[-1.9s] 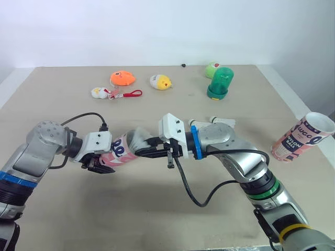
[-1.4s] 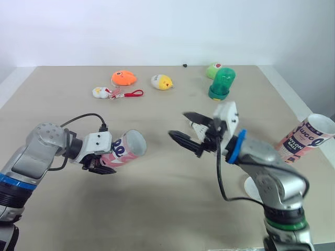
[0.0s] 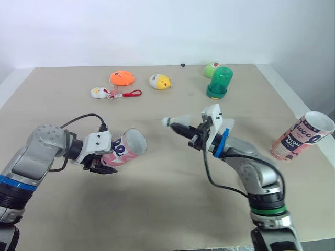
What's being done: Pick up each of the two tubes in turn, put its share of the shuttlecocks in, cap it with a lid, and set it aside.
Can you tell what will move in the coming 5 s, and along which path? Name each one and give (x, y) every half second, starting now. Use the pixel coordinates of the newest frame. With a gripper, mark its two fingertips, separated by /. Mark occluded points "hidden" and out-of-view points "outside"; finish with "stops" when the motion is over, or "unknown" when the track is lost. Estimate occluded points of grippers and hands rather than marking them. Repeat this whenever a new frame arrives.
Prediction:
pink shuttlecock tube: (123, 149) (124, 149) (127, 148) (130, 148) (130, 148) (129, 149) (129, 148) (129, 148) (129, 148) (130, 148) (132, 147)
white shuttlecock: (177, 122) (146, 138) hidden hidden hidden hidden hidden hidden hidden hidden hidden
white shuttlecock: (224, 124) (224, 124) (224, 124) (224, 124) (213, 118) (197, 109) (171, 124) (145, 139) hidden hidden hidden
left gripper: (118, 171)/(113, 149) (120, 171)/(115, 149) (122, 171)/(117, 149) (124, 171)/(120, 148) (124, 171)/(120, 148) (123, 172)/(118, 149) (123, 172)/(119, 149) (123, 172)/(119, 149) (124, 171)/(119, 148) (125, 170)/(120, 148) (127, 169)/(123, 147)
right gripper: (170, 125)/(173, 123) (140, 147)/(142, 143) (179, 131)/(192, 118) (211, 129)/(229, 122) (202, 126)/(214, 122) (186, 110)/(189, 108) (165, 121)/(167, 119) (144, 132)/(145, 129) (133, 144)/(134, 141) stops

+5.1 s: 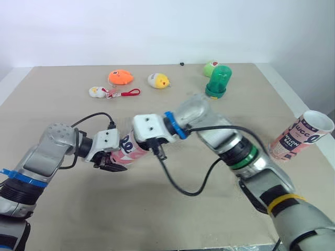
pink shuttlecock tube: (132, 147) (145, 138) (160, 132) (177, 139) (175, 142) stops
white shuttlecock: hidden hidden (163, 125) (178, 130) (176, 134) (175, 135) (177, 136) hidden hidden hidden hidden
white round lid: hidden hidden (257, 187) (257, 186) (255, 185) (251, 183) (209, 145) (180, 125) (178, 126) stops
left gripper: (128, 169)/(123, 147) (146, 162)/(139, 141) (166, 156)/(156, 138) (190, 159)/(174, 144) (188, 161)/(172, 146) stops
right gripper: (135, 143)/(136, 140) (167, 137)/(168, 134) (202, 140)/(203, 133) (241, 176)/(241, 153) (248, 181)/(251, 163) (248, 177)/(251, 169) (207, 135)/(208, 131) (177, 114)/(177, 110) (174, 115)/(174, 111) stops

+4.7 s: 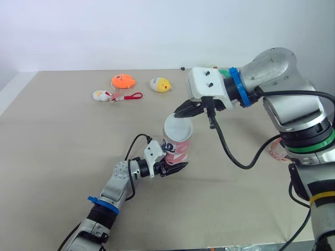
right gripper: (174, 116)/(174, 112) (173, 118)/(174, 114) (172, 116)/(171, 112) (173, 119)/(173, 115) (175, 121)/(174, 118) (176, 123)/(175, 119) (178, 123)/(177, 120) (179, 124)/(178, 120) (180, 124)/(179, 120) (181, 126)/(177, 112) (181, 129)/(174, 106)

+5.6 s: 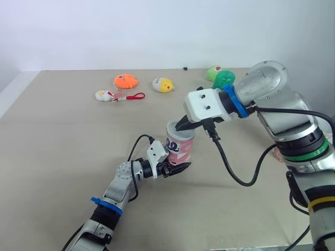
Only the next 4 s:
pink shuttlecock tube: (180, 144) (180, 145) (180, 146) (180, 149) (181, 146) (163, 145) (167, 144) (172, 141) (236, 121)
white round lid: (181, 130) (181, 131) (181, 133) (182, 136) (182, 133) (163, 131) (168, 131) (175, 129) (244, 108)
left gripper: (191, 163)/(175, 147) (191, 164)/(175, 149) (190, 165)/(174, 150) (189, 168)/(174, 152) (192, 166)/(176, 150) (168, 168)/(160, 149) (158, 177)/(154, 154) (153, 167)/(148, 145) (171, 151)/(162, 129)
right gripper: (176, 130)/(175, 127) (177, 133)/(176, 129) (178, 134)/(176, 131) (179, 138)/(177, 134) (170, 131)/(169, 122) (201, 169)/(203, 146) (164, 167)/(174, 146) (159, 162)/(172, 143) (215, 136)/(235, 128)

